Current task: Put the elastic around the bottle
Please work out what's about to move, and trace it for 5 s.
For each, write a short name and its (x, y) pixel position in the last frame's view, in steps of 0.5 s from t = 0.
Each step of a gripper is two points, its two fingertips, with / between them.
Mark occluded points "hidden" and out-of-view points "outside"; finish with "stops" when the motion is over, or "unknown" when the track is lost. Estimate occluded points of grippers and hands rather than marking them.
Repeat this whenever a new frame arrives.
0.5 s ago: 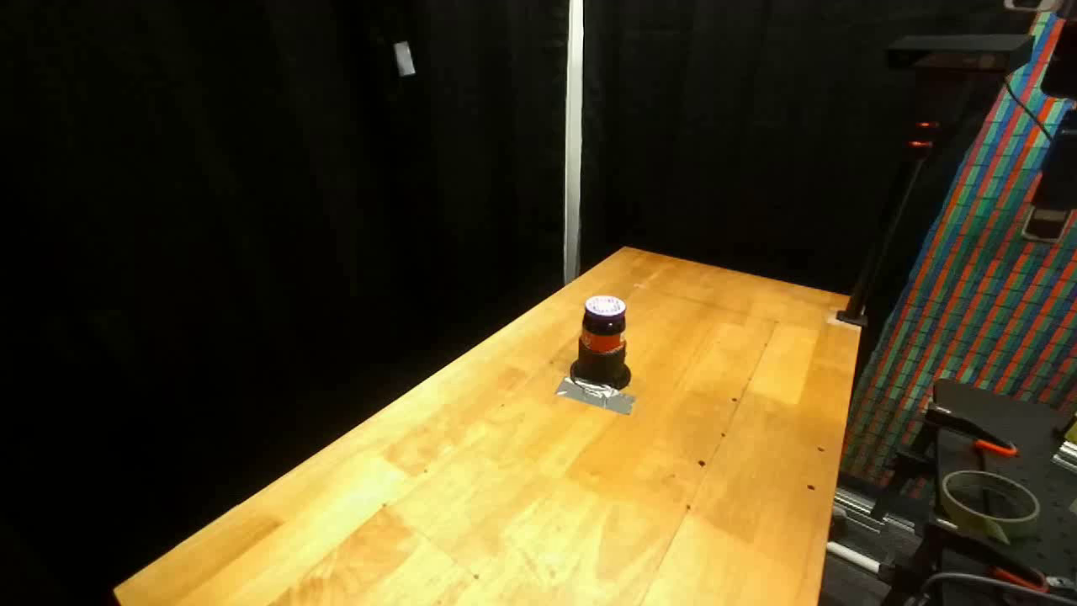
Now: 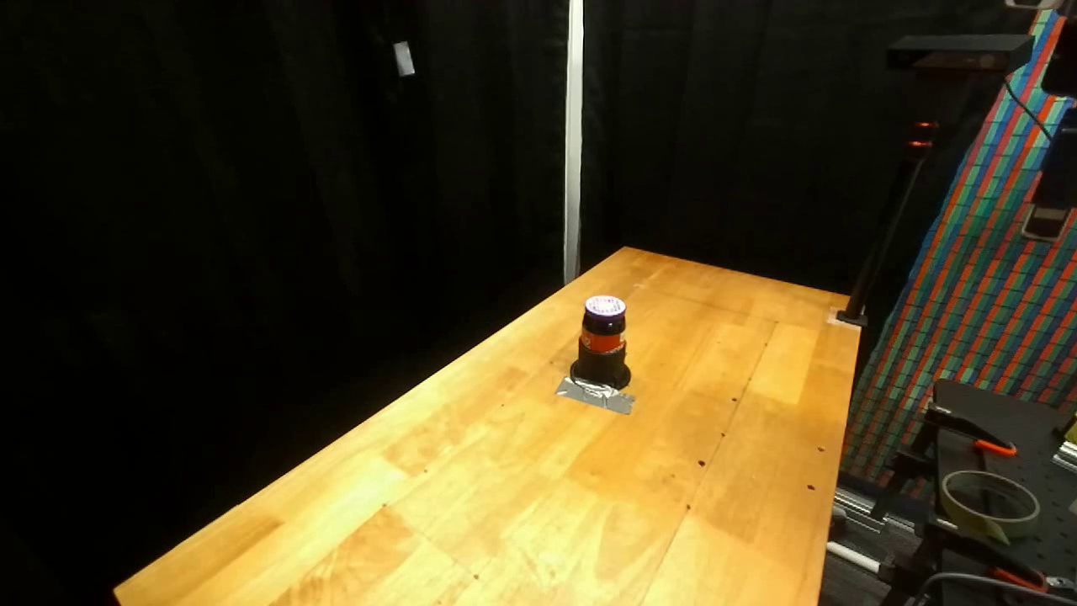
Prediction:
thin elastic band: hidden hidden hidden (655, 255) (612, 274) (599, 295) (594, 305) (592, 306) (594, 305) (599, 307) (615, 314)
gripper: (1054, 192)/(1034, 234) (996, 194)/(982, 236) (799, 220)/(777, 254) (665, 245)/(636, 273) (626, 265)/(598, 290) (614, 290)/(586, 311) (610, 297)/(582, 318) (608, 302)/(579, 322) (611, 298)/(580, 316) (612, 307)/(584, 325) (635, 311)/(609, 327)

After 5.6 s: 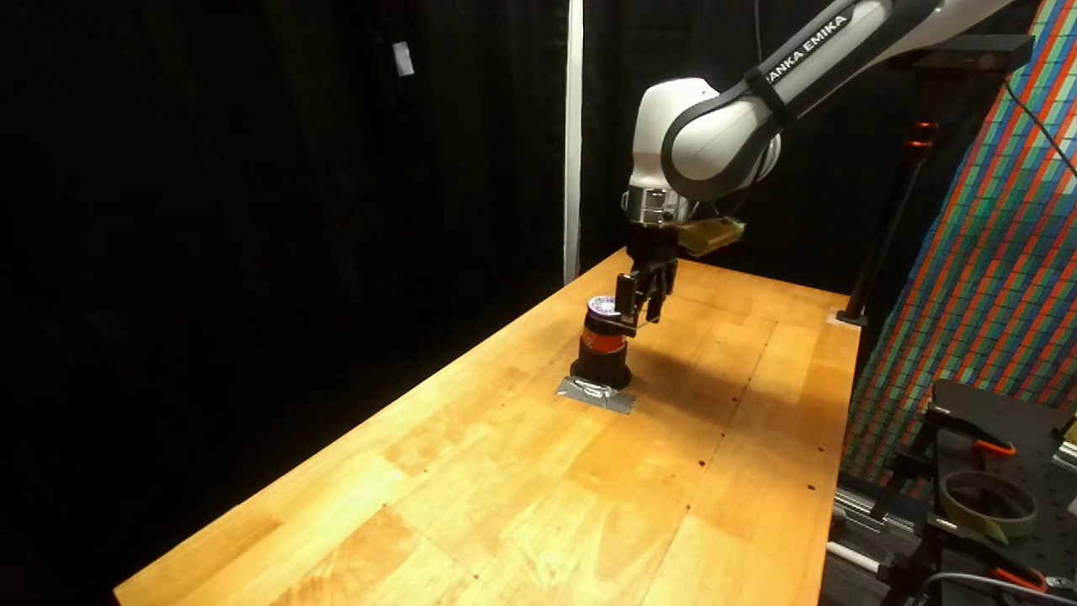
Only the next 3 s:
gripper: (653, 321)/(631, 335) (658, 324)/(650, 329) (664, 306)/(662, 307) (650, 327)/(647, 328) (640, 322)/(637, 322) (633, 305)/(631, 305) (630, 300)/(621, 301)

